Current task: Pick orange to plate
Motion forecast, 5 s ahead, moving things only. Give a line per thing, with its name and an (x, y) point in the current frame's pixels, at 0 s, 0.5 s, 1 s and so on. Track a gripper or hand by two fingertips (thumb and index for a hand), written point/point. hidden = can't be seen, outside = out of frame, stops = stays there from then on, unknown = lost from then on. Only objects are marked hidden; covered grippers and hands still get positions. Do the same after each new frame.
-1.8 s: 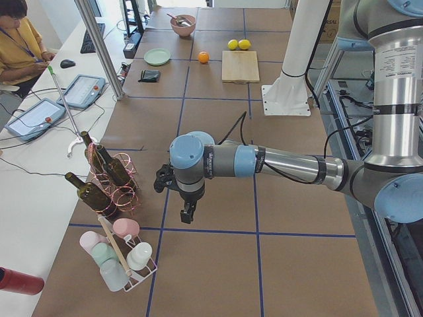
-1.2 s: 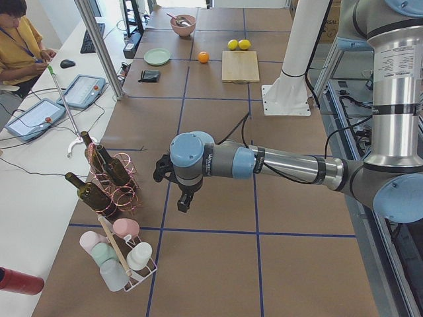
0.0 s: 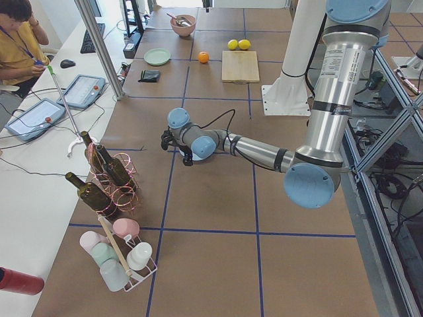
light blue plate: (197, 145) (197, 145) (197, 145) (197, 145) (198, 132) (202, 109) (204, 103) (206, 97) stops
hand on the left: (41, 66)/(45, 68) (41, 66)/(45, 68) (42, 65)/(46, 67) (44, 62)/(48, 63) (45, 60)/(49, 62) (44, 61)/(49, 62) (43, 60)/(48, 61) (42, 59)/(47, 61) (28, 41)/(32, 41) (10, 21)/(14, 19) (12, 22)/(14, 19)
hand on the right: (30, 18)/(28, 13) (31, 18)/(29, 14) (33, 21)/(32, 17) (38, 28)/(39, 28) (38, 27)/(39, 26) (35, 22)/(34, 18) (40, 31)/(42, 31) (46, 41)/(50, 44) (47, 46)/(51, 50) (48, 50)/(51, 54) (48, 50)/(51, 54)
robot's left gripper: (191, 164)/(193, 151) (193, 164)/(196, 153) (196, 165)/(198, 156) (197, 164)/(198, 160) (197, 149)/(197, 148) (201, 114)/(201, 114) (205, 105)/(205, 105) (207, 107)/(207, 106) (207, 103)/(207, 91) stops
robot's right gripper: (208, 12)/(205, 7) (208, 13)/(205, 9) (209, 14)/(205, 9) (209, 15)/(205, 10) (209, 15)/(205, 10) (210, 15)/(206, 11) (211, 15)/(206, 11) (210, 15)/(206, 11) (208, 22)/(203, 18) (204, 38)/(201, 34) (205, 50)/(203, 44)

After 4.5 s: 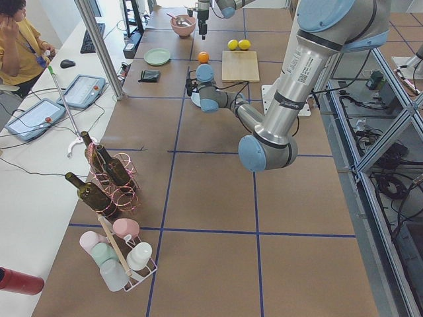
orange: (204, 57) (204, 57) (204, 57) (204, 57) (204, 57) (203, 57) (203, 57) (202, 61) (201, 67) (203, 83) (205, 93)
hand on the left: (9, 19)/(13, 17) (12, 22)/(14, 20) (14, 25)/(16, 22) outside outside outside (3, 73)/(8, 79) outside outside outside outside
hand on the right: (48, 50)/(51, 54) (48, 50)/(51, 54) (48, 50)/(52, 54) (45, 50)/(48, 55) (41, 50)/(43, 55) (38, 50)/(40, 56) (38, 50)/(41, 56) (39, 50)/(42, 56) (40, 51)/(42, 57) (37, 50)/(39, 56) (35, 50)/(35, 56)
robot's right gripper: (204, 39)/(201, 35) (205, 51)/(203, 45) (205, 55)/(204, 48) (205, 57)/(204, 50) (204, 59)/(202, 52) (204, 60)/(202, 53) (204, 61)/(203, 54) (203, 61)/(202, 55) (201, 71)/(202, 67) (201, 91)/(203, 86) (204, 97)/(206, 92)

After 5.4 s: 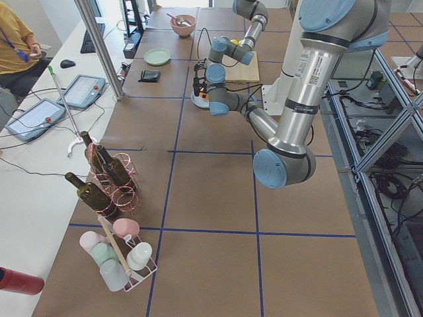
hand on the right: (34, 51)/(32, 56) (31, 48)/(29, 53) (29, 46)/(26, 50) (28, 45)/(25, 49) (29, 46)/(25, 50) (29, 47)/(26, 50) (27, 49)/(25, 54) (24, 55)/(24, 61) (14, 63)/(15, 70) (5, 69)/(7, 75) (4, 68)/(6, 74)
robot's left gripper: (215, 103)/(214, 87) (215, 104)/(214, 87) (210, 111)/(210, 94) (204, 144)/(208, 127) (188, 186)/(199, 169) (179, 213)/(190, 192) (190, 216)/(200, 193) (191, 217)/(201, 194) (191, 216)/(200, 193) (185, 216)/(194, 193) (184, 222)/(193, 199)
robot's right gripper: (204, 98)/(207, 92) (203, 96)/(206, 90) (198, 74)/(202, 70) (197, 38)/(198, 34) (203, 15)/(200, 10) (205, 6)/(202, 1) stops

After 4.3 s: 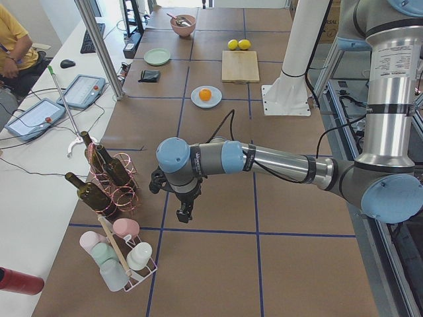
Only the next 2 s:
robot's left gripper: (189, 217)/(198, 194) (183, 217)/(192, 194) (184, 226)/(193, 203) (187, 229)/(196, 206) (190, 232)/(197, 208)

